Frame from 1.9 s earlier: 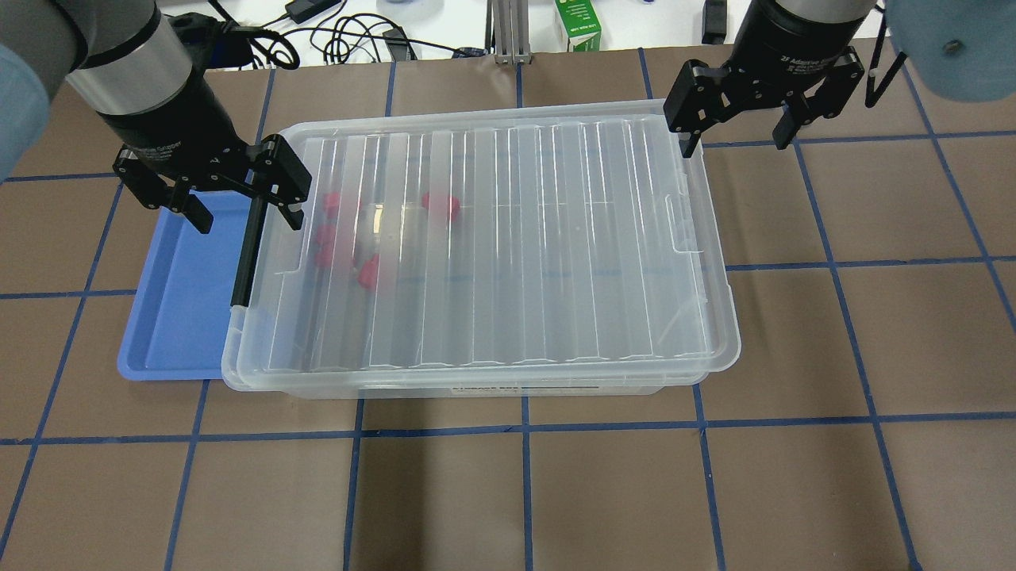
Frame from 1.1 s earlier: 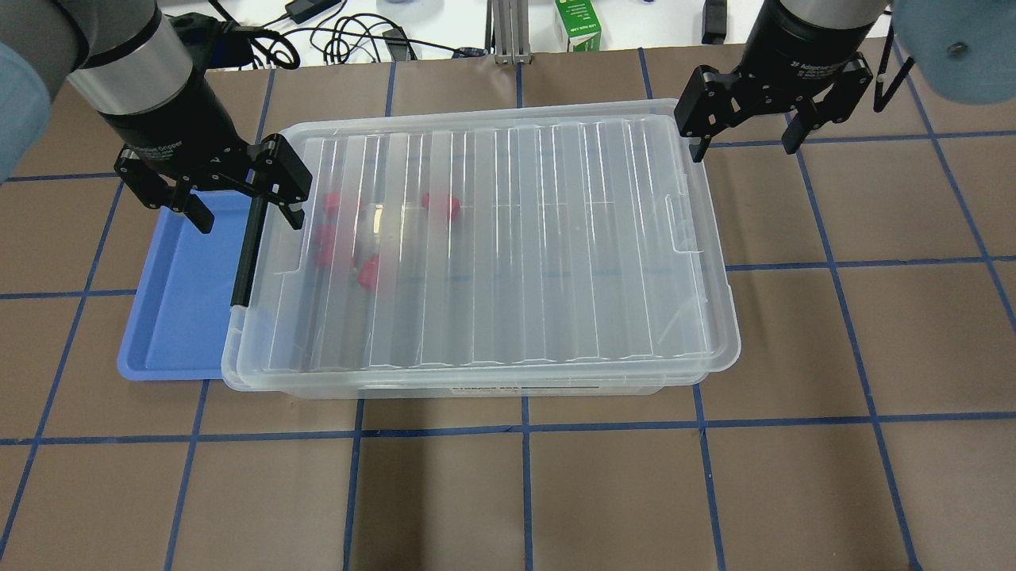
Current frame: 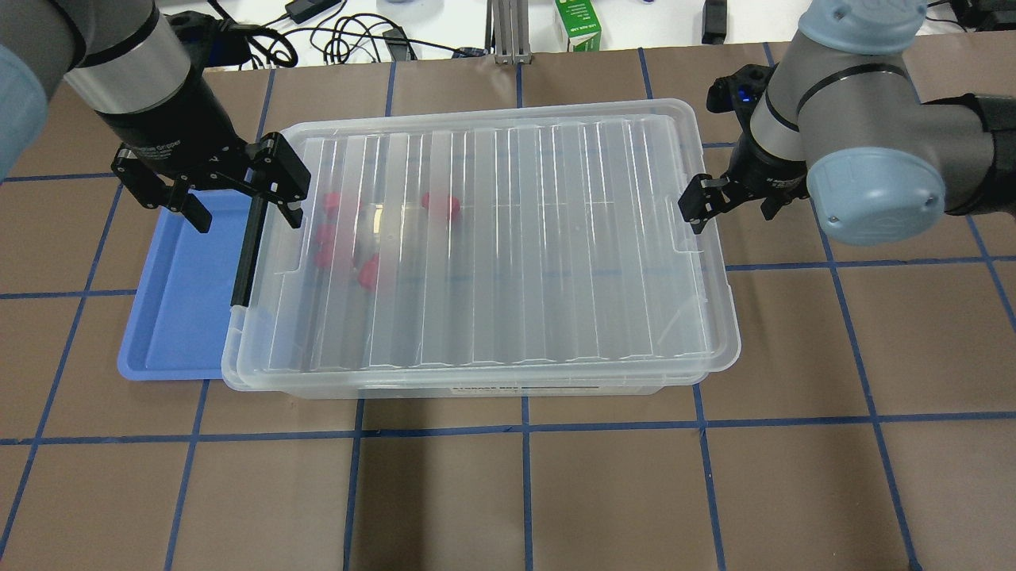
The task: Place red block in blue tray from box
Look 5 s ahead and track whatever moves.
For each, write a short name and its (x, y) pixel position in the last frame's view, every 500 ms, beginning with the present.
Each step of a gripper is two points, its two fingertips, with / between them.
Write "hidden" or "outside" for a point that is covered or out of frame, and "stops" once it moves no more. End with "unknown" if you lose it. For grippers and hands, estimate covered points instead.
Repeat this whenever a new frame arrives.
clear plastic box lid: (483, 243) (496, 242) (546, 241) (581, 240) (612, 239) (639, 239) (653, 239) stops
robot's left gripper: (213, 227)/(296, 222) (213, 223)/(297, 219) (214, 222)/(297, 218) (218, 215)/(299, 210) (231, 220)/(306, 218) (263, 227)/(328, 233) (282, 235)/(341, 248) (305, 242)/(358, 259) (329, 254)/(376, 272) (340, 265)/(384, 282) (345, 274)/(388, 292)
robot's right gripper: (699, 225)/(764, 213) (710, 226)/(774, 213) (762, 221)/(825, 207) (793, 222)/(856, 205) (831, 223)/(894, 205) (860, 225)/(926, 206) (882, 227)/(948, 208) (886, 219)/(953, 201) (934, 181)/(1013, 163) (967, 158)/outside (839, 146)/(932, 138)

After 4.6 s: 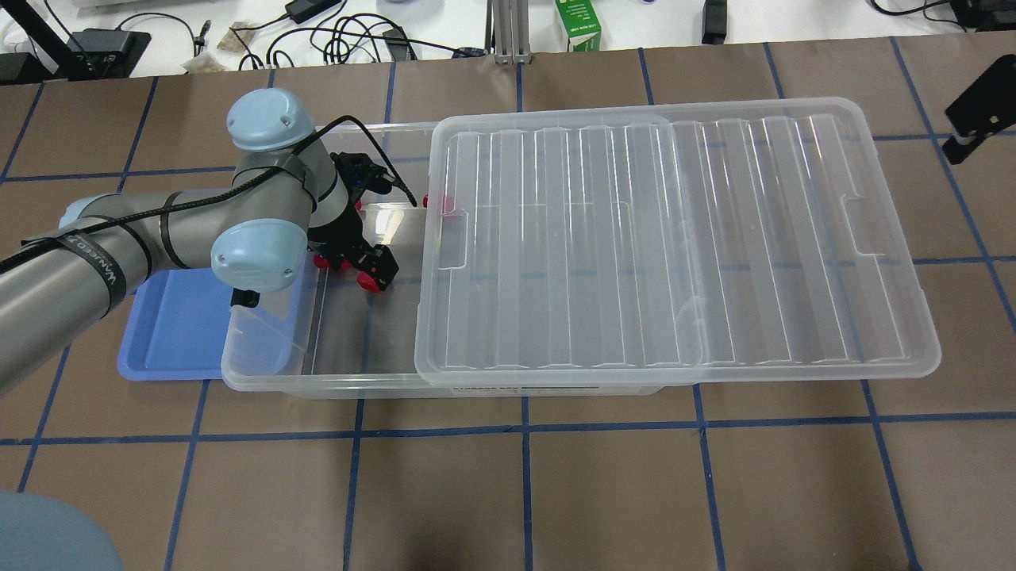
red block: (373, 274) (373, 274) (373, 274) (373, 274) (371, 266) (353, 252) (289, 221) (226, 190) (183, 206) (154, 235) (187, 260)
robot's left gripper: (342, 267)/(385, 285) (346, 275)/(388, 293) (351, 280)/(390, 297) (354, 280)/(390, 295) (365, 282)/(386, 291) (360, 258)/(377, 265) (331, 209)/(351, 216) (240, 190)/(263, 193) (134, 217)/(157, 216) (157, 255)/(178, 254) (185, 273)/(203, 271)
robot's right gripper: (954, 155)/outside (811, 145)/(904, 138) (712, 146)/(799, 142) (709, 156)/(796, 151) (712, 173)/(799, 167) (709, 171)/(796, 165) (713, 165)/(801, 160) (780, 145)/(870, 136) (927, 140)/outside (988, 174)/outside (939, 225)/(1008, 216)

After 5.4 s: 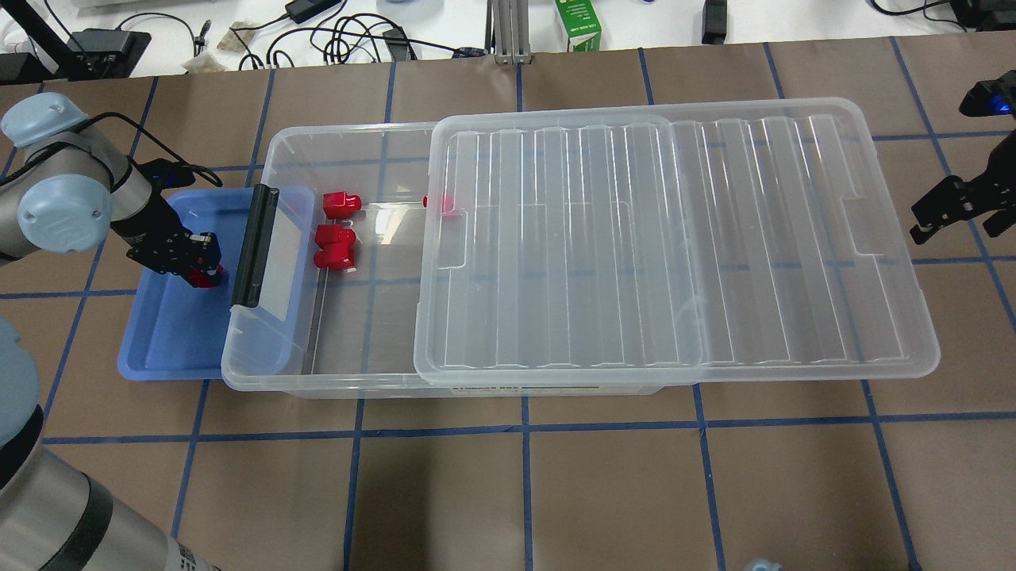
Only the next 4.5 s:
clear plastic box lid: (660, 239) (650, 239) (607, 239) (560, 239) (522, 240) (488, 243) stops
robot's left gripper: (201, 284)/(218, 282) (208, 286)/(225, 284) (191, 280)/(231, 277) (149, 243)/(202, 240) (110, 198)/(172, 194) (189, 174)/(262, 172) (239, 180)/(317, 185) (237, 213)/(316, 220) (230, 233)/(309, 241) (225, 236)/(305, 243)
robot's right gripper: (920, 236)/(988, 229) (899, 236)/(967, 232) (853, 230)/(920, 225) (800, 217)/(867, 213) (755, 213)/(822, 210) (726, 212)/(793, 209) (726, 203)/(793, 199) (761, 153)/(839, 148) (770, 142)/(861, 137) (689, 167)/(778, 159)

